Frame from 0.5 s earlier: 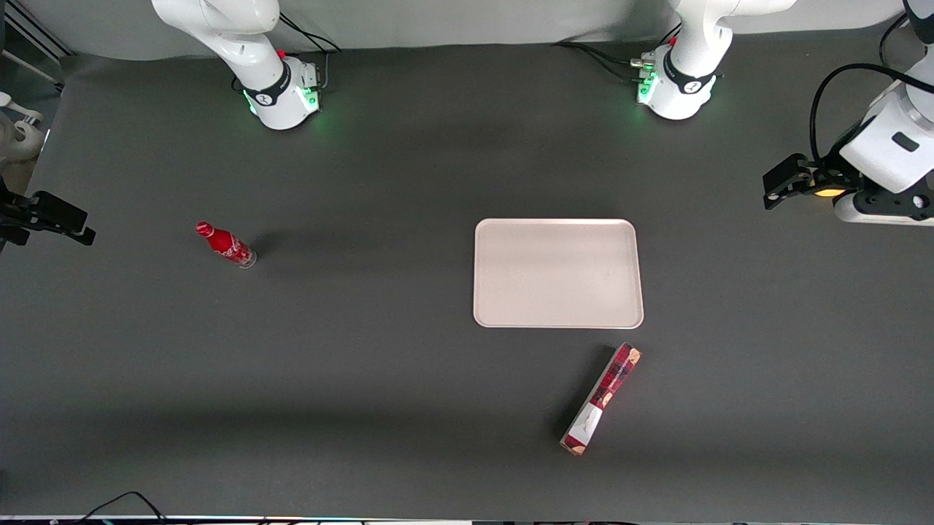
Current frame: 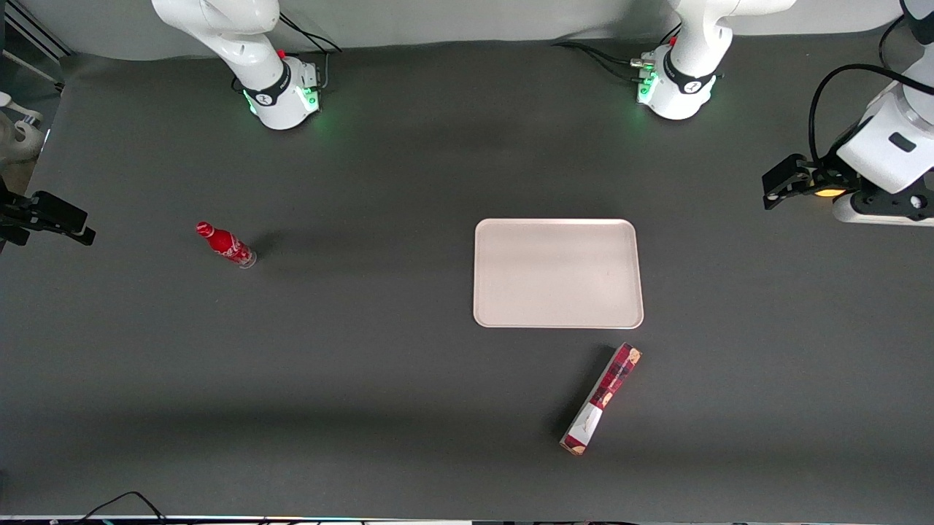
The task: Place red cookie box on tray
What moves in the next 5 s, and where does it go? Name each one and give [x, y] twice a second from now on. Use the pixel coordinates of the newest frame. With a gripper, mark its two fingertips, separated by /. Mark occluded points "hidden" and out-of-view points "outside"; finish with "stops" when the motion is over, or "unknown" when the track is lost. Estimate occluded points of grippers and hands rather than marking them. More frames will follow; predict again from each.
gripper: [768, 203]/[831, 206] [767, 203]/[831, 206] [768, 203]/[831, 207] [755, 214]/[819, 220] [698, 248]/[758, 260] [631, 315]/[680, 331] [614, 341]/[660, 358] [591, 361]/[633, 381] [581, 382]/[620, 405] [582, 386]/[618, 408] [591, 395]/[605, 404]

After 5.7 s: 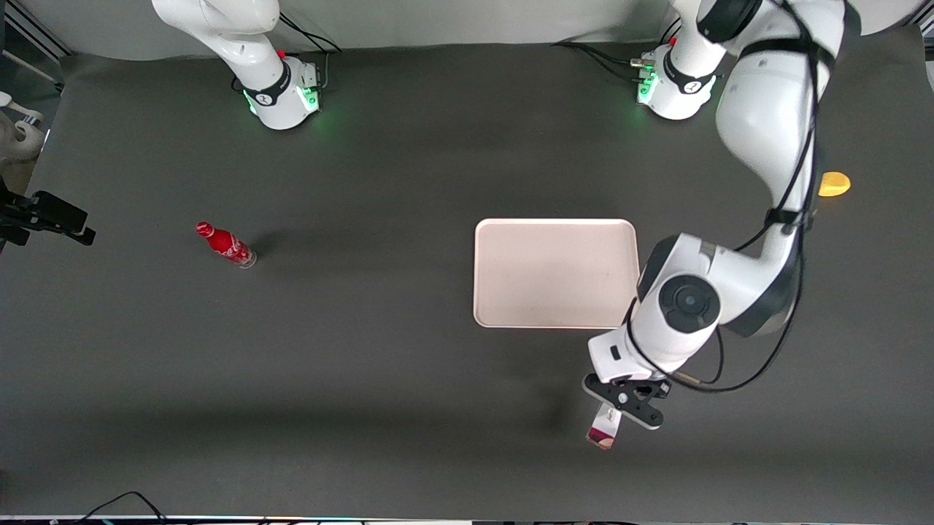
red cookie box: [617, 388] [641, 310] [650, 279] [643, 263] [635, 251] [625, 252] [616, 263] [612, 267] stops
gripper: [618, 381]/[624, 384] [638, 306]/[645, 309] [655, 278]/[662, 281] [632, 264]/[638, 265] [629, 251]/[635, 251] [615, 257]/[621, 257] [607, 265]/[612, 265] [605, 270]/[610, 270] [594, 273]/[623, 275] [613, 272]/[658, 273] [703, 212]/[763, 213]

